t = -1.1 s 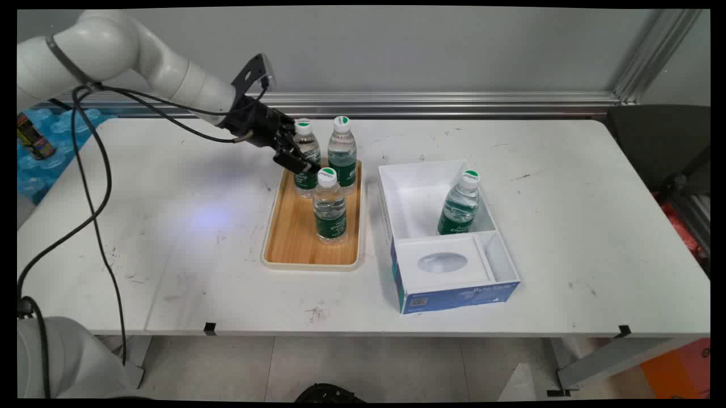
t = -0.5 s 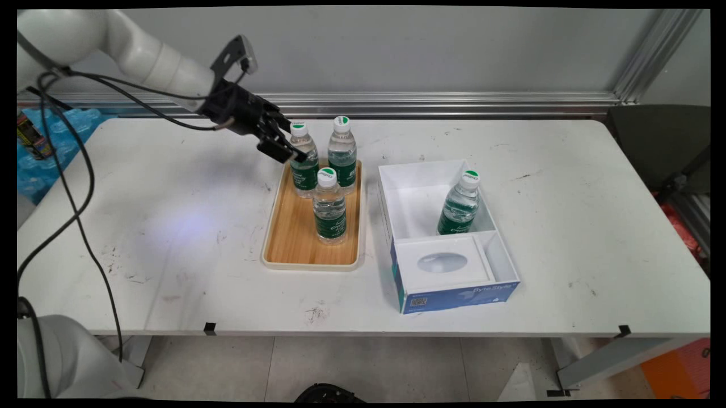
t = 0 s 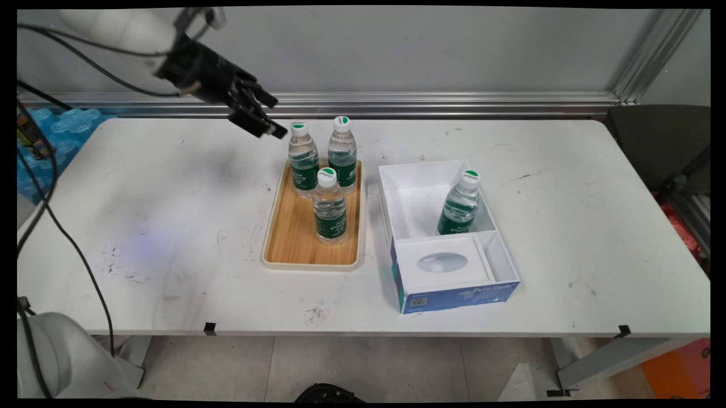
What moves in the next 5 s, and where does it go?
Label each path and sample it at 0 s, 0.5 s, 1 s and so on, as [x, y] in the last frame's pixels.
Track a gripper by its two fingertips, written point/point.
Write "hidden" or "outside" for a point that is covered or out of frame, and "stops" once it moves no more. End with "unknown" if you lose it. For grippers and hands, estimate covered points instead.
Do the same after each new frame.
water bottle with green label: [458, 211] [458, 211] [458, 211] [458, 211] [458, 211] [458, 211] [459, 210] [462, 207] [463, 192] [466, 146] [446, 89]
robot gripper: [284, 134]/[276, 103] [310, 121]/[302, 88] [335, 107]/[328, 73] [370, 115]/[363, 78] [422, 163]/[413, 126] [452, 194]/[443, 157] [470, 213]/[461, 178] [479, 215]/[470, 191] [481, 200]/[472, 176] [488, 151]/[478, 128] [470, 90]/[460, 68]

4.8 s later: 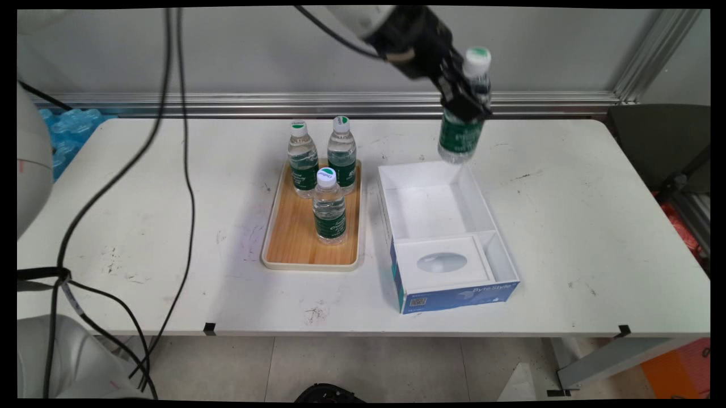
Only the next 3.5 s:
water bottle with green label: [465, 109] [416, 62] [338, 61] [304, 102] [270, 142] [263, 169] [274, 185] [285, 202]
robot gripper: [489, 114]/[478, 92] [440, 58]/[430, 36] [357, 56]/[349, 34] [321, 101]/[314, 77] [285, 146]/[279, 121] [277, 176]/[271, 150] [287, 195]/[281, 169] [296, 214]/[291, 188]

